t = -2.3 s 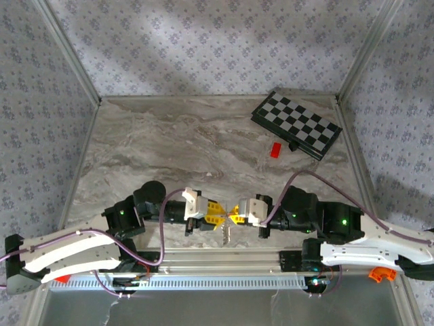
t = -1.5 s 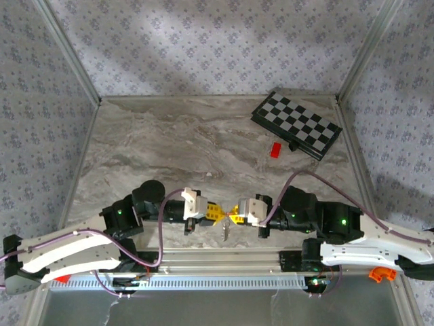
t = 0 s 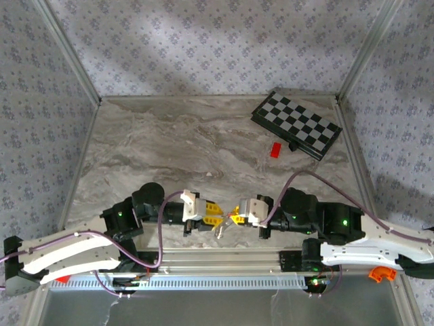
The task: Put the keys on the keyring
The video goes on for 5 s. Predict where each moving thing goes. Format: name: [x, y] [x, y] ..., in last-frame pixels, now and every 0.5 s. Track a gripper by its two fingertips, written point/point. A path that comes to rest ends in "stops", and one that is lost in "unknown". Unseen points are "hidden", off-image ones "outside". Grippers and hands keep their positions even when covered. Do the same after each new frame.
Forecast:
robot's left gripper: [223, 213]/[223, 219] [226, 212]/[226, 215] [226, 213]/[226, 213] [223, 207]/[223, 208] [220, 207]/[220, 208] [222, 207]/[223, 215] [226, 211]/[227, 219] [229, 214]/[229, 214] [227, 212]/[227, 213] [227, 213]/[227, 213] [223, 207]/[223, 207]

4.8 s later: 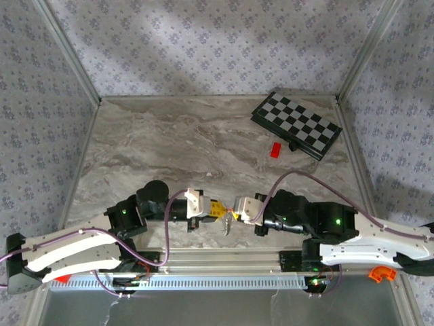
metal keyring holder plate: [226, 217] [223, 217] [226, 219] [232, 220] [233, 218] [232, 214] [231, 213] [229, 215] [227, 215] [228, 211] [230, 207]
key with red tag: [232, 210] [235, 210] [238, 211] [238, 213] [237, 212] [236, 209] [237, 208] [238, 208] [239, 206] [239, 203] [239, 200]
robot's left gripper: [225, 210]/[225, 210] [221, 206]/[221, 206] [222, 208]/[223, 215] [227, 210]/[227, 218] [232, 212]/[232, 215] [228, 208]/[228, 208] [226, 203]/[226, 204] [230, 204]/[230, 207] [233, 202]/[233, 202] [231, 193]/[231, 193] [230, 190]/[230, 191]
robot's right gripper: [234, 210]/[234, 210] [236, 208]/[236, 208] [243, 212]/[244, 211] [241, 215]/[241, 214] [240, 216]/[240, 216] [238, 213]/[238, 212] [238, 208]/[238, 207] [239, 212]/[239, 212] [238, 211]/[238, 211] [238, 202]/[238, 201] [239, 200]/[239, 200]

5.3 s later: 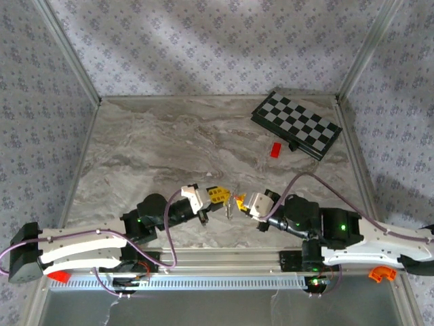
metal keyring holder plate: [231, 204] [230, 204] [228, 203] [227, 202] [228, 200] [228, 192] [233, 182] [230, 168] [218, 162] [218, 168] [216, 174]
key with red tag: [239, 198] [238, 196] [237, 195] [237, 195] [238, 196] [236, 192] [235, 178] [229, 160] [224, 155] [223, 160] [227, 169]
robot's left gripper: [229, 191]/[229, 191] [226, 189]/[226, 190] [224, 188]/[224, 189] [224, 189]/[224, 190] [219, 187]/[224, 197] [205, 179]/[221, 205] [194, 178]/[214, 201] [191, 179]/[211, 201] [188, 179]/[208, 201] stops
robot's right gripper: [237, 201]/[237, 200] [237, 199]/[238, 198] [239, 197]/[240, 196] [240, 194]/[240, 194] [241, 187]/[241, 186] [239, 180]/[239, 179] [236, 167]/[236, 167] [230, 153]/[230, 153] [224, 152]/[224, 152] [225, 157]/[225, 157] [227, 164]/[228, 164]

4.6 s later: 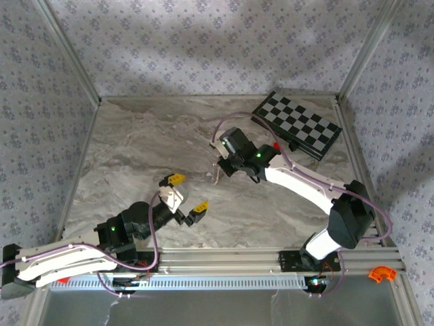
metal keyring holder plate: [218, 168] [216, 175] [215, 181] [218, 187] [220, 190] [221, 191] stops
key with red tag: [223, 161] [228, 170] [233, 181] [237, 193] [242, 203] [244, 209] stops
robot's left gripper: [186, 178]/[206, 199] [185, 178]/[206, 199] [188, 178]/[207, 199] [191, 178]/[210, 199] [193, 178]/[211, 200] [194, 178]/[212, 200] [194, 178]/[213, 199] [190, 176]/[210, 196] [165, 171]/[191, 180] [147, 169]/[174, 173] [125, 169]/[153, 168]
robot's right gripper: [225, 158]/[225, 157] [229, 166]/[229, 166] [236, 184]/[236, 184] [237, 199]/[237, 198] [242, 209]/[243, 209] [246, 213]/[247, 213] [246, 212]/[248, 211] [247, 208]/[257, 204] [253, 196]/[276, 186] [274, 176]/[301, 170] [294, 172]/[321, 173]

